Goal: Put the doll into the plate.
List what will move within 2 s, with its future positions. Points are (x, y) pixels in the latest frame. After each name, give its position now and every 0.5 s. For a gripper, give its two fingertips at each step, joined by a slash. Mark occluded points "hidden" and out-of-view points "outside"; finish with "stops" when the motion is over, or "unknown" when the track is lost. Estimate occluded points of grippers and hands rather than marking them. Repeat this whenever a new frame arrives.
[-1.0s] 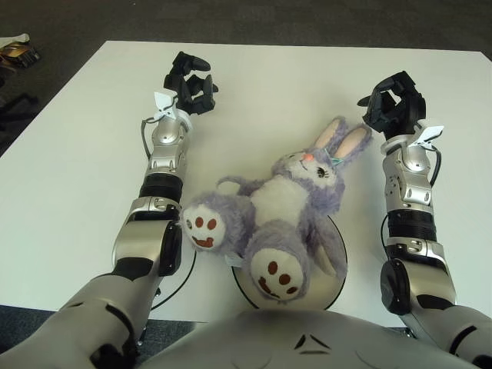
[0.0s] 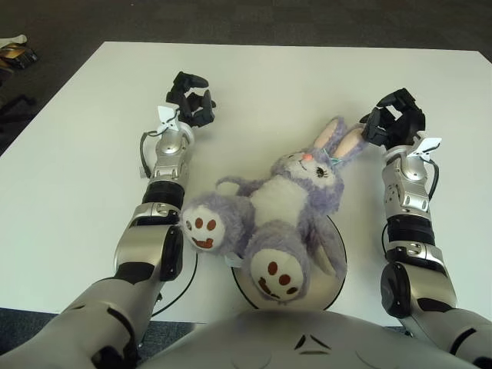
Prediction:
left gripper: (208, 91)/(208, 85) (208, 91)/(208, 85) (209, 91)/(209, 85) (212, 97)/(212, 89) (215, 103)/(215, 94)
right gripper: (375, 108)/(377, 105) (369, 112)/(371, 108) (366, 113)/(368, 108) (363, 122)/(366, 117) (361, 131)/(363, 125)

